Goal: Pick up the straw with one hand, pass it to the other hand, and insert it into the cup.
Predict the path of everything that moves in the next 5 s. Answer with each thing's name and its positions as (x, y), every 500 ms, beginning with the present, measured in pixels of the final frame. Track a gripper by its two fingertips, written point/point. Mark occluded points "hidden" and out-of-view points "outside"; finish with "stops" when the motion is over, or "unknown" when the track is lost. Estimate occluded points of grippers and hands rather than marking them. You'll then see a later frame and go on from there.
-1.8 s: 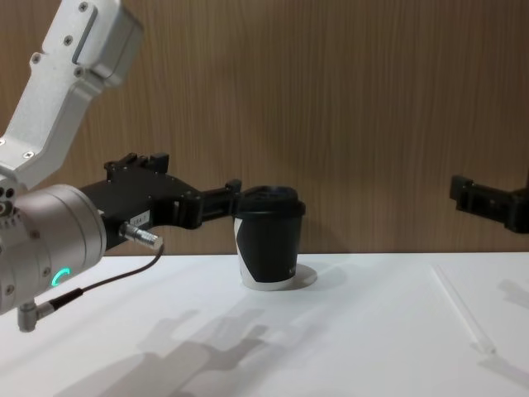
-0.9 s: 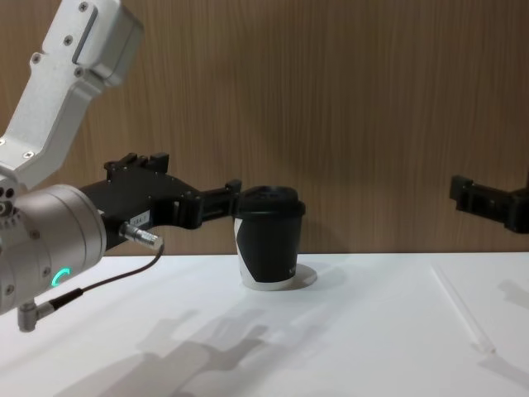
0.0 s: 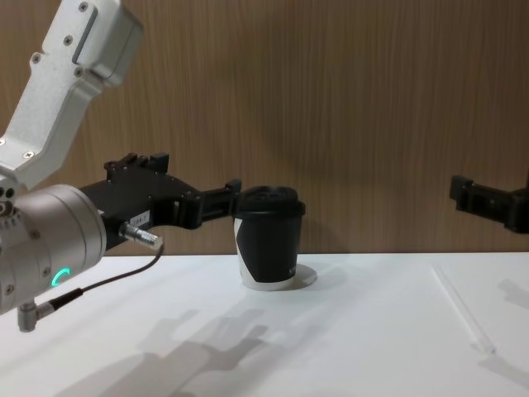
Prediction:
right gripper: (456, 187)/(527, 177) (464, 190)/(527, 180) (474, 217)/(527, 204) (478, 244)/(527, 228) (460, 270)/(525, 252) (453, 286)/(517, 271) (454, 285)/(516, 270) (454, 307)/(514, 288) (449, 322)/(508, 304) (443, 327)/(504, 312) (440, 330)/(501, 317)

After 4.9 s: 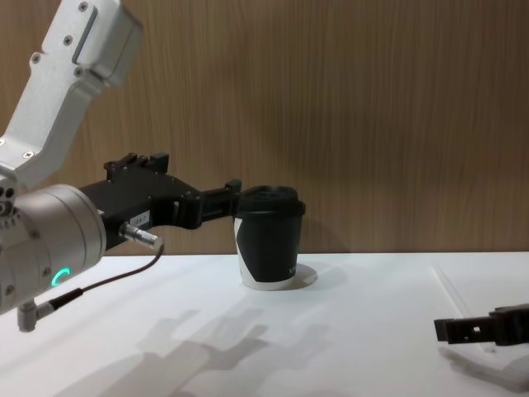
white straw: (462, 308) (462, 308) (462, 308) (461, 308) (459, 309) (427, 309) (432, 301) (461, 269) (490, 226) (491, 180) (478, 123)
right gripper: (441, 330)/(501, 317) (440, 330)/(500, 317) (439, 331)/(500, 318) (442, 330)/(496, 319) (456, 328)/(482, 323) (468, 326)/(475, 323) (473, 320)/(481, 317) (501, 293)/(509, 290) outside outside outside

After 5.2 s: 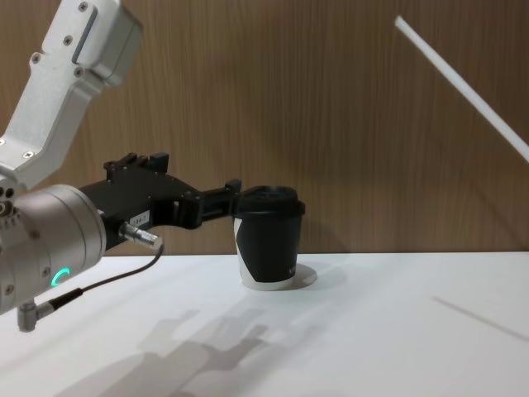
white straw: (473, 97) (476, 46) (482, 22) (486, 14) (487, 12) stops
left gripper: (235, 189)/(162, 162) (235, 189)/(162, 162) (235, 187)/(163, 161) (247, 174)/(176, 157) (277, 129)/(207, 125) (321, 44)/(255, 69) outside outside outside outside outside
right gripper: outside (527, 95)/(527, 92) (526, 70)/(527, 67) (524, 56)/(527, 53) (524, 52)/(527, 50) stops

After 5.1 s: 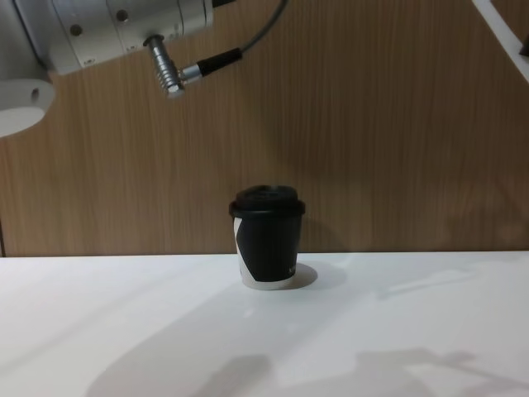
white straw: (488, 10) (485, 11) (481, 14) (469, 19) (417, 45) (358, 47) (299, 50) (240, 53) (233, 60) (233, 67) (242, 83)
left gripper: outside outside outside outside outside outside outside (245, 7)/(234, 10) (238, 16)/(227, 16) (237, 25)/(226, 22) (247, 41)/(236, 36)
right gripper: (524, 50)/(527, 47) (524, 50)/(527, 47) (517, 45)/(527, 55) (517, 41)/(527, 65) stops

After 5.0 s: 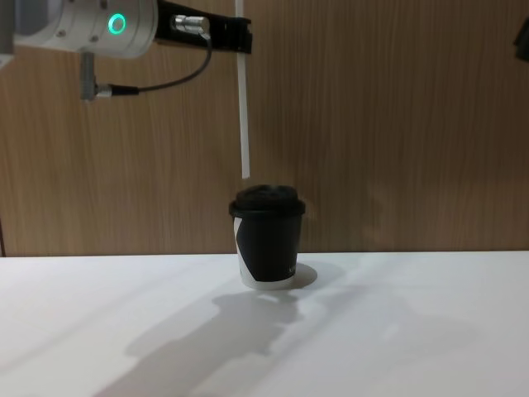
white straw: (242, 83) (251, 92) (257, 94) (258, 96) (259, 97) (263, 105) (266, 153) (269, 184) stops
left gripper: (247, 41)/(236, 36) (256, 58)/(246, 53) (263, 67)/(252, 63) (264, 72)/(253, 68) (265, 77)/(254, 73) (269, 84)/(257, 81) (279, 93)/(254, 86) (293, 98)/(241, 87) (298, 98)/(228, 85) (299, 94)/(226, 83) (309, 90)/(236, 79)
right gripper: (519, 41)/(527, 66) (519, 41)/(527, 66) (519, 41)/(527, 66) (519, 41)/(527, 66) (519, 41)/(527, 66) (519, 41)/(527, 66) (519, 41)/(527, 66) (518, 39)/(527, 65) (503, 21)/(527, 42) (471, 1)/(513, 14) (441, 3)/(482, 18)

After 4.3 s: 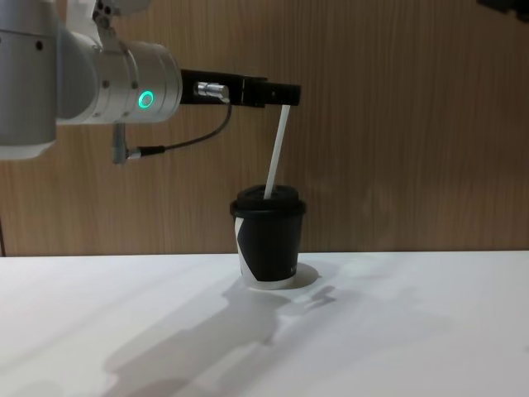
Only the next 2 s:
left gripper: (295, 95)/(222, 85) (305, 91)/(232, 81) (314, 87)/(242, 76) (324, 84)/(251, 72) (326, 82)/(253, 71)
right gripper: (484, 0)/(526, 12) (453, 2)/(495, 17) (423, 4)/(463, 21) (393, 6)/(432, 25) (390, 8)/(432, 27)

